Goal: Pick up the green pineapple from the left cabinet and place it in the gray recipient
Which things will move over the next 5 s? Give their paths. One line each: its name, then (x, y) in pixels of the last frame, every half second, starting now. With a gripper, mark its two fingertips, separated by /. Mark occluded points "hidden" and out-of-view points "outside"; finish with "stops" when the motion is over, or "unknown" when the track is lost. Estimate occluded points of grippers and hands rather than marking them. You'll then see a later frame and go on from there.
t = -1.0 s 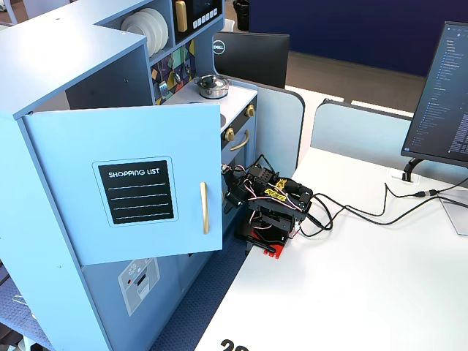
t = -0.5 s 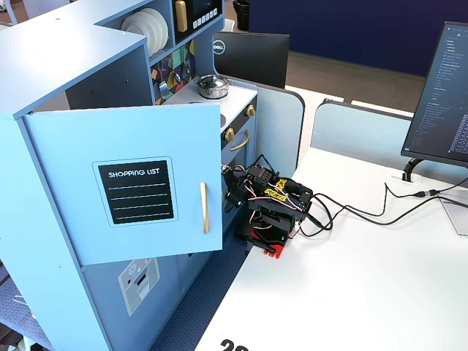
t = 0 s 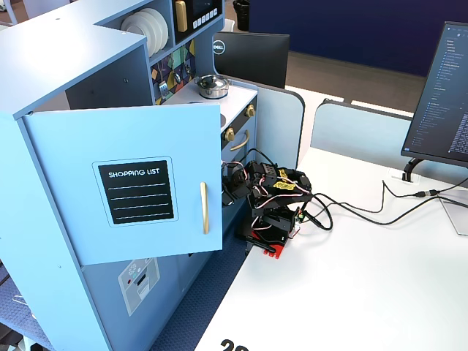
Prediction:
black robot gripper: (200, 203)/(198, 200) (192, 198)/(190, 191) (184, 192)/(182, 182) (171, 189)/(170, 174) (163, 188)/(162, 173) (156, 187)/(155, 173) (149, 186)/(150, 173) (146, 185)/(148, 176) (154, 177)/(157, 168) (184, 147)/(189, 140) (204, 120)/(211, 114)

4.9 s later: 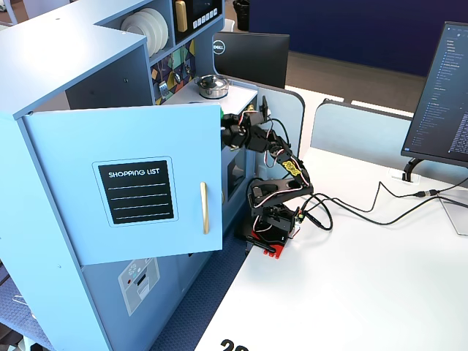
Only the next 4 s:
green toy pineapple: (214, 117) (195, 99) (172, 108) hidden hidden hidden hidden hidden hidden
black robot gripper: (208, 123)/(214, 117) (189, 107)/(197, 102) (167, 114)/(175, 109) (166, 118)/(176, 110) (165, 121)/(176, 110) (179, 145)/(186, 136) (197, 173)/(199, 168) (209, 197)/(208, 193) (211, 201)/(209, 198)

